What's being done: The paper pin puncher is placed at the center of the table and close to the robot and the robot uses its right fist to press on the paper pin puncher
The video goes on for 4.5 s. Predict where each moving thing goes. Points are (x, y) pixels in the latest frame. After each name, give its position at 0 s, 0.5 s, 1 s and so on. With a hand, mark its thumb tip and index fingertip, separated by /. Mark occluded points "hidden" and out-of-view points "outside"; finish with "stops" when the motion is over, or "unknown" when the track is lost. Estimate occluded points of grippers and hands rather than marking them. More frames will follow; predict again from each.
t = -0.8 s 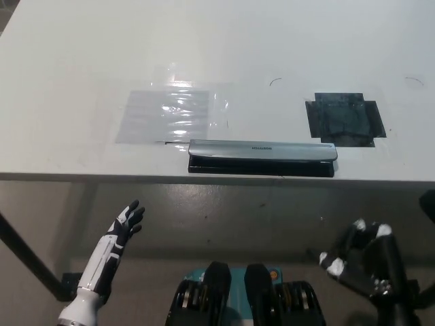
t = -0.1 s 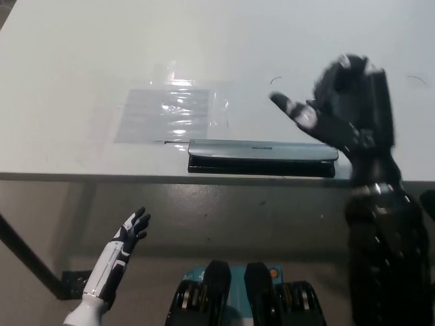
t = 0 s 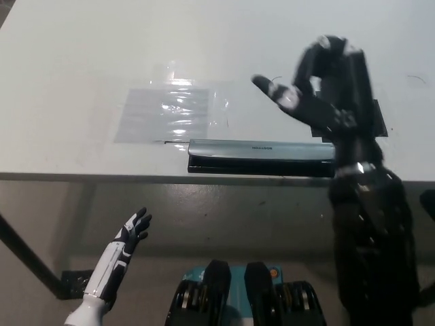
left robot hand: (134, 226)/(145, 209) (135, 227)/(146, 209) (141, 228)/(153, 211) (143, 228)/(155, 211) (142, 237)/(154, 219) (141, 239)/(154, 221) (141, 241)/(154, 224) (143, 239)/(155, 222) (146, 236)/(159, 219) (152, 234)/(165, 216)
right robot hand: (253, 79)/(300, 69) (207, 76)/(226, 61) (209, 124)/(225, 109) (208, 124)/(224, 115) (207, 129)/(223, 118) (212, 128)/(232, 123) (241, 107)/(276, 106) (293, 189)/(338, 150) (334, 286)/(382, 208) (314, 319)/(349, 249)

